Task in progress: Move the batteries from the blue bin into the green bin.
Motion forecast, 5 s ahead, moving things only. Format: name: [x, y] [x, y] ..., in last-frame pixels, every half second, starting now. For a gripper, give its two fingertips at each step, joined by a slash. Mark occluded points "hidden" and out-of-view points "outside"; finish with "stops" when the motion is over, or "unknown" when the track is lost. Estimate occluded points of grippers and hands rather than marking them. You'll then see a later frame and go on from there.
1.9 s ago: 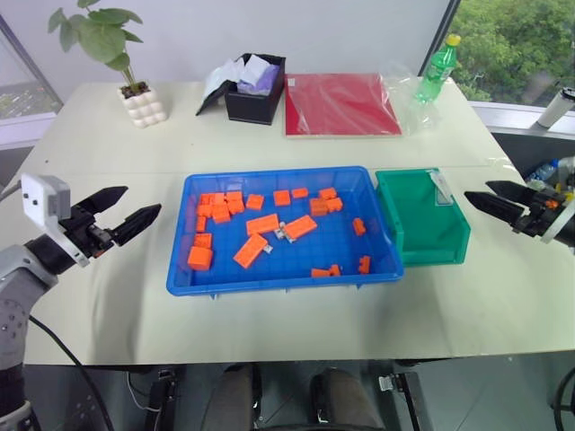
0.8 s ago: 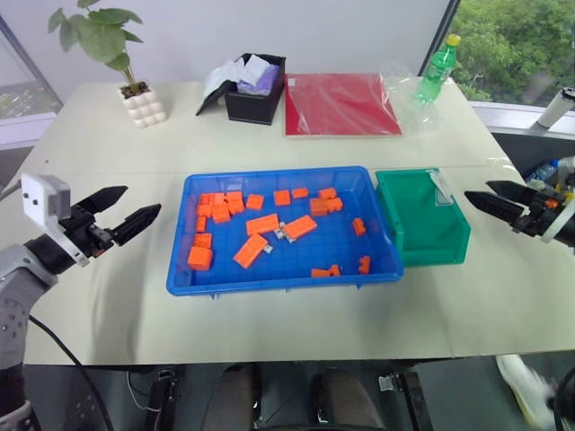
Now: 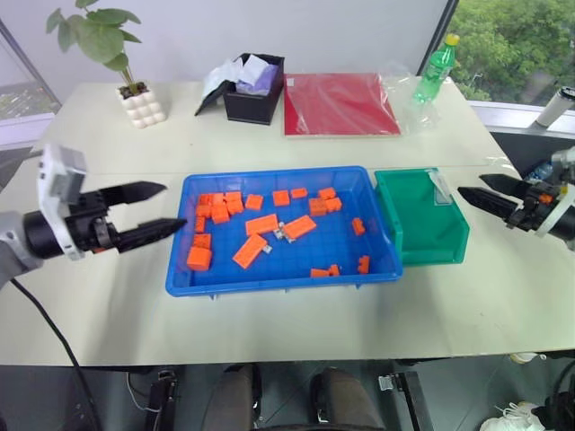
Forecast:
long orange brick: [250, 251] [249, 251] [248, 251] [248, 251] [246, 251] [244, 252] [242, 251] [237, 247] [218, 259] [208, 265] [214, 269]
left gripper: [167, 187]/[188, 221] [173, 194]/[194, 227] [180, 201]/[200, 233] [184, 208]/[204, 238] [185, 208]/[206, 237] [186, 208]/[209, 236] [186, 207]/[210, 235] stops
right gripper: [479, 176]/[457, 189] [401, 193]/[392, 219] [323, 209]/[327, 249] [264, 216]/[277, 261] [248, 227]/[267, 267] [232, 239]/[258, 274] [224, 243]/[249, 271] [232, 246]/[246, 259] [216, 257]/[229, 267] [206, 262]/[220, 272] [198, 261]/[225, 279]

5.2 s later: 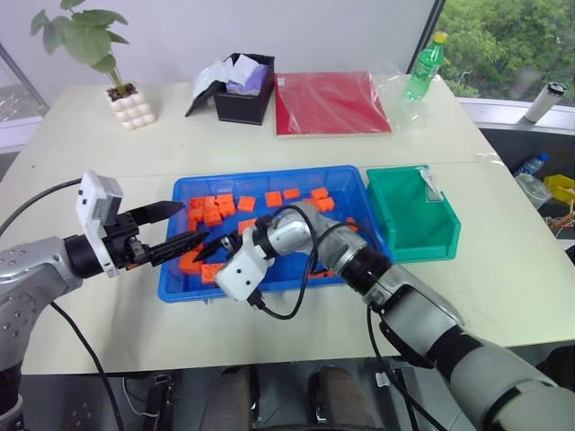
gray battery: hidden hidden [254, 248] [254, 248] [254, 248] [254, 248] [254, 248] [250, 252] [255, 223] [313, 182] [388, 160]
long orange brick: [218, 272] [227, 269] [227, 261] [227, 261] [227, 261] [227, 261] [227, 261] [225, 265] [222, 273] stops
left gripper: [186, 205]/[209, 233] [187, 205]/[211, 233] [189, 206]/[212, 233] [191, 207]/[216, 233] [190, 210]/[213, 238] [189, 213]/[211, 243] [189, 211]/[212, 241] [188, 209]/[212, 239] [186, 206]/[209, 238] [203, 187]/[223, 221] [229, 165]/[247, 199]
right gripper: [193, 260]/[228, 285] [218, 225]/[242, 265] [253, 190]/[251, 238] [259, 218]/[256, 262] [258, 227]/[252, 267] [258, 229]/[249, 264] [254, 234]/[251, 260] [251, 247]/[250, 262] [256, 217]/[255, 228] [316, 177]/[312, 188] [393, 156]/[387, 165]

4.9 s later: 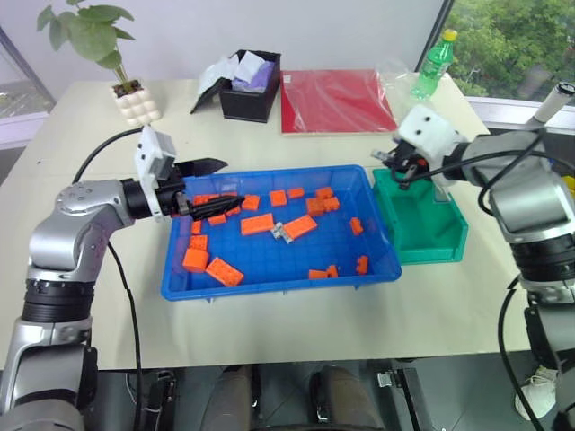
gray battery: [384, 157] [408, 172] [403, 207] [402, 207] hidden hidden [403, 206] stops
gray battery: [275, 231] [277, 231] [277, 231] [274, 231] [275, 231] [276, 231] hidden hidden hidden hidden [301, 220]
gray battery: [284, 233] [286, 233] [286, 233] [283, 233] [284, 233] [285, 233] hidden hidden [306, 202] hidden [309, 201]
long orange brick: [257, 224] [259, 224] [259, 224] [256, 224] [257, 224] [258, 224] [258, 224] [256, 221] [244, 209] stops
long orange brick: [300, 227] [302, 227] [302, 227] [299, 227] [300, 227] [300, 227] hidden hidden hidden [316, 233] [314, 232]
square orange brick: [315, 207] [317, 207] [317, 207] [314, 207] hidden hidden hidden hidden [331, 207] hidden [331, 207]
left gripper: [227, 163]/[245, 198] [235, 170]/[252, 202] [234, 170]/[251, 202] [223, 172]/[241, 206] [208, 185]/[227, 219] [201, 194]/[221, 227] [203, 196]/[224, 228] [201, 194]/[223, 224] [197, 189]/[221, 220] [198, 190]/[224, 221] [206, 193]/[228, 225]
right gripper: [388, 153]/[382, 162] [411, 169]/[406, 178] [419, 187]/[407, 207] [412, 124]/[381, 163] [333, 163]/[319, 205] [272, 191]/[273, 237] [252, 194]/[262, 237] [245, 203]/[256, 243] [251, 224]/[261, 244] [261, 207]/[267, 230] [302, 183]/[297, 210]

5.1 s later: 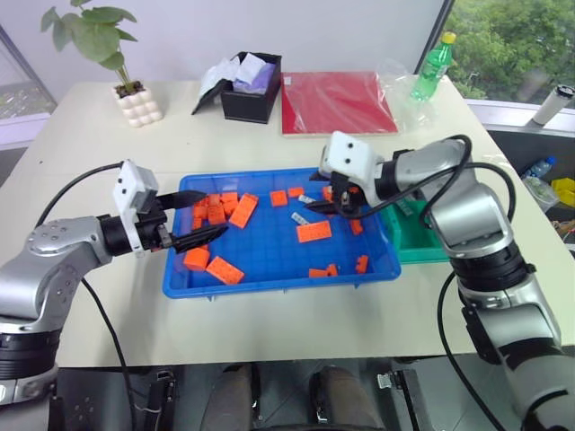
right gripper: [311, 178]/[303, 206] [305, 184]/[291, 218] [319, 196]/[309, 233] [324, 206]/[318, 248] [326, 208]/[320, 250] [324, 206]/[318, 249] [321, 205]/[316, 247] [320, 205]/[315, 247] [318, 211]/[314, 242] [318, 215]/[315, 239] [318, 220]/[315, 235]

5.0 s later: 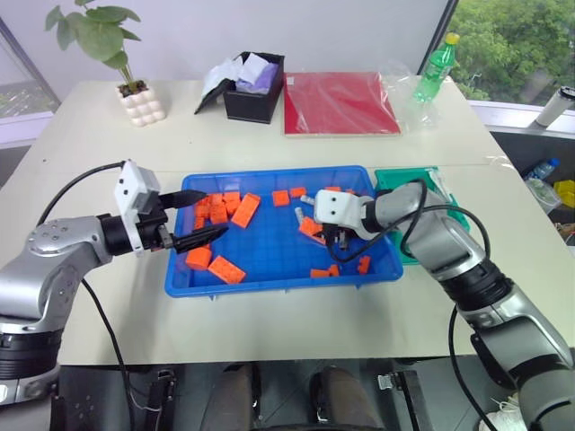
gray battery: [300, 217] [300, 217] [297, 218] [282, 219] [272, 219] [278, 219] [281, 218] [279, 216] [284, 206] [288, 196] [315, 169]
long orange brick: [315, 232] [315, 231] [315, 231] [310, 235] [291, 251] [291, 255] [291, 255] [291, 255] [288, 255] stops
right gripper: [318, 220]/[315, 235] [320, 206]/[310, 243] [320, 214]/[314, 245] [315, 225]/[311, 243] [295, 236]/[293, 262] [290, 217]/[288, 264] [282, 179]/[263, 224] [273, 186]/[262, 216] [277, 185]/[274, 209] [281, 184]/[286, 202] [308, 163]/[316, 176]

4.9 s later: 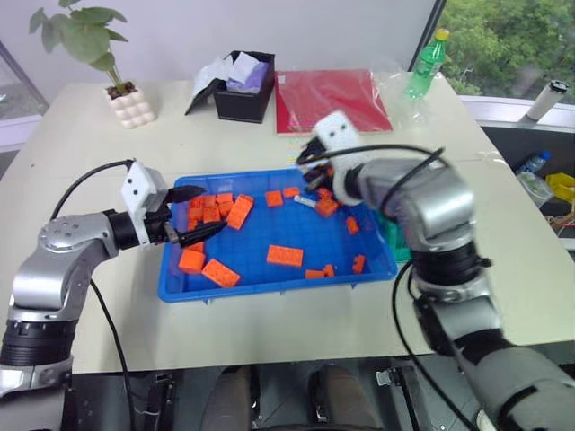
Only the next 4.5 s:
gray battery: [304, 165] [359, 183] [397, 207] [394, 211] [397, 211] hidden hidden hidden hidden [402, 212]
gray battery: [305, 201] [305, 201] [305, 201] [304, 201] [305, 201] [305, 201] [305, 201] [306, 196] [307, 187] [375, 165]
left gripper: [205, 189]/[228, 222] [214, 188]/[236, 220] [223, 188]/[243, 219] [221, 187]/[241, 219] [220, 181]/[240, 213] [217, 187]/[239, 219] [213, 185]/[236, 218] [211, 184]/[235, 217] [210, 184]/[234, 216] [216, 183]/[239, 215]
right gripper: [297, 160]/[305, 173] [352, 173]/[359, 189] [399, 181]/[395, 200] [402, 123]/[371, 159] [339, 169]/[318, 203] [305, 178]/[293, 213] [304, 185]/[294, 219] [305, 184]/[297, 208] [308, 181]/[304, 190] [379, 160]/[373, 171]

